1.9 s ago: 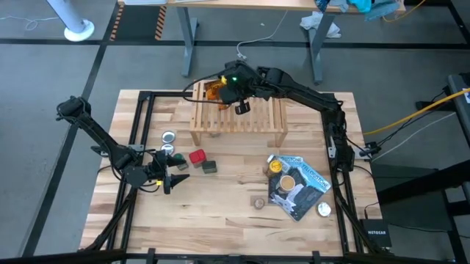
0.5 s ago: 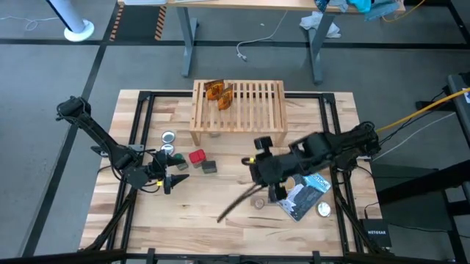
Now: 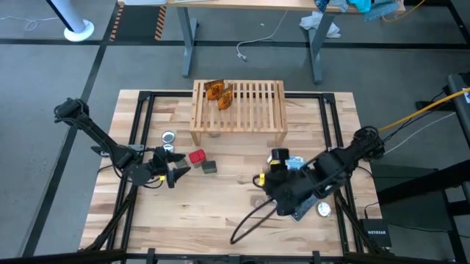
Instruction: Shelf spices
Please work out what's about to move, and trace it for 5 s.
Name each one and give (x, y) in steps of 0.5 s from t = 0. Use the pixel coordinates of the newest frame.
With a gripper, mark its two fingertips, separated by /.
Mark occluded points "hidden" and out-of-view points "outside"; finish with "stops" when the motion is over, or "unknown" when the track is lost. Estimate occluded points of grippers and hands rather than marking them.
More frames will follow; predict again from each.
robot's left gripper: (186, 156)/(191, 167) (192, 158)/(194, 172) (193, 150)/(195, 166) (194, 151)/(197, 165) (197, 151)/(200, 165) (200, 144)/(203, 159) (197, 140)/(200, 154) (198, 145)/(201, 159) stops

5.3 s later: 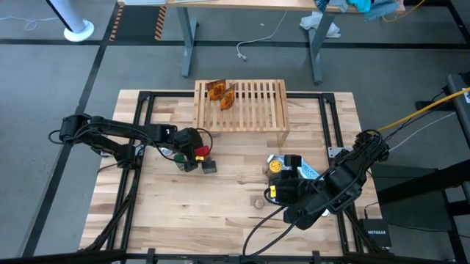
red-lidded spice jar: (203, 155) (203, 155) (203, 159) (205, 150) (206, 131) (193, 107) (195, 103) (200, 104) stops
robot's left gripper: (198, 147)/(201, 160) (198, 149)/(201, 158) (199, 156)/(200, 165) (202, 150)/(204, 159) (198, 125)/(201, 136) (181, 96)/(186, 107) (194, 103)/(197, 112) stops
robot's right gripper: (272, 189)/(272, 180) (272, 189)/(272, 180) (272, 190)/(272, 181) (272, 190)/(272, 181) (272, 190)/(272, 181) (272, 190)/(272, 181) (272, 190)/(272, 181) (270, 191)/(270, 182) (257, 201)/(258, 191) (255, 203)/(255, 193) (256, 208)/(257, 198)

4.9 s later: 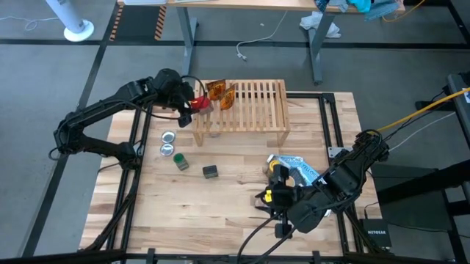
robot's left gripper: (195, 100)/(198, 110) (196, 100)/(199, 110) (197, 100)/(200, 110) (198, 100)/(201, 110) (198, 98)/(202, 110) (195, 101)/(199, 113) (198, 103)/(201, 115) (204, 100)/(208, 112) (204, 100)/(208, 111) (205, 102)/(208, 111) (208, 99)/(211, 108)

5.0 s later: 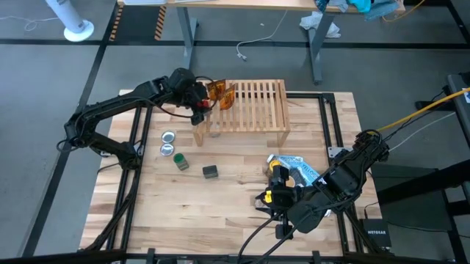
robot's left gripper: (208, 99)/(211, 108) (209, 99)/(211, 109) (211, 97)/(213, 108) (211, 97)/(214, 108) (211, 96)/(214, 110) (206, 94)/(210, 108) (184, 114)/(188, 128) (195, 147)/(198, 161) (201, 149)/(205, 164) (202, 157)/(206, 171) (203, 161)/(205, 176)

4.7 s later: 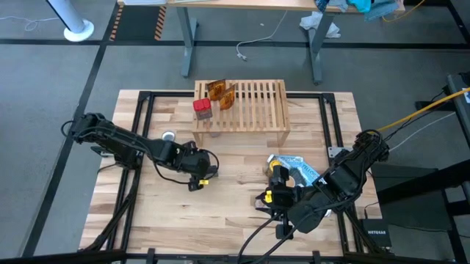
robot's left gripper: (202, 159)/(205, 174) (203, 163)/(206, 177) (207, 163)/(210, 177) (211, 166)/(213, 179) (213, 169)/(214, 174) (218, 164)/(219, 170) (218, 136)/(219, 142) (215, 116)/(217, 121) stops

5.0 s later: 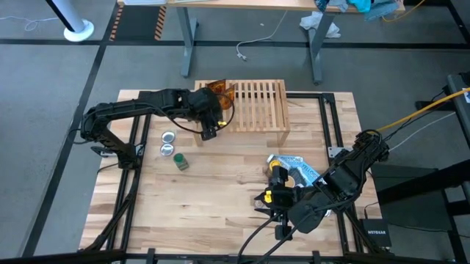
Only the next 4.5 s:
robot's left gripper: (215, 113)/(217, 121) (218, 111)/(220, 120) (219, 106)/(222, 117) (223, 102)/(226, 115) (231, 113)/(232, 126) (238, 144)/(238, 157) (244, 182)/(241, 196) (253, 194)/(250, 208) (258, 201)/(255, 214) (260, 197)/(258, 210)

